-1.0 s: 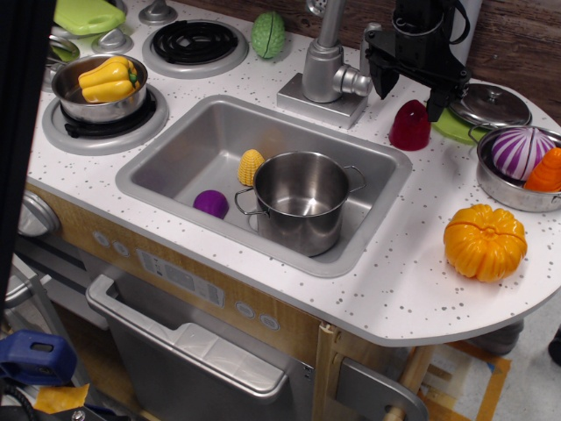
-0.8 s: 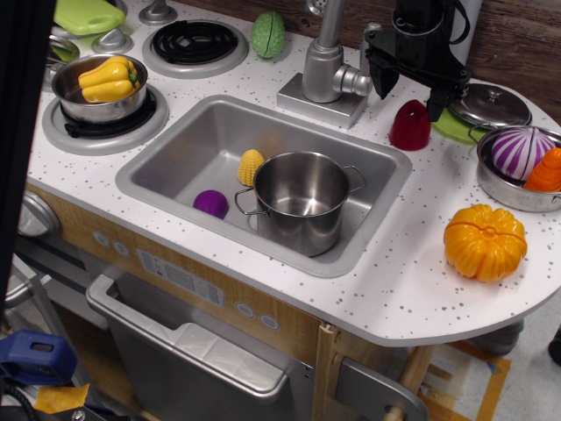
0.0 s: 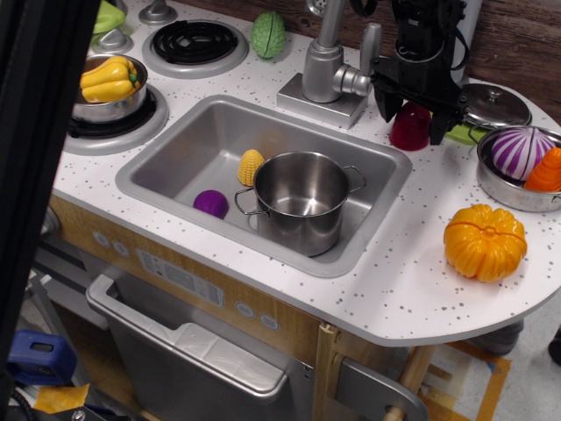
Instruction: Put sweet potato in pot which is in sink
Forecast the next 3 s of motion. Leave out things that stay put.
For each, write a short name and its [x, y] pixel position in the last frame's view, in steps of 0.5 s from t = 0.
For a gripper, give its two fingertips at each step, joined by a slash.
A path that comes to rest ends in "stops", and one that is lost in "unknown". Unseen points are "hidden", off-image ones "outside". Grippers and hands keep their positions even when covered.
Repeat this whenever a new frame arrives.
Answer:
dark red toy sweet potato: [410, 126] [416, 129] [419, 130] [408, 118] [394, 96] [346, 115] [283, 135]
black robot gripper: [387, 122]/[435, 146] [398, 121]/[441, 143] [401, 124]/[440, 143] [390, 111]/[429, 132] [376, 88]/[416, 111] [328, 105]/[367, 129] [265, 125]/[304, 148]

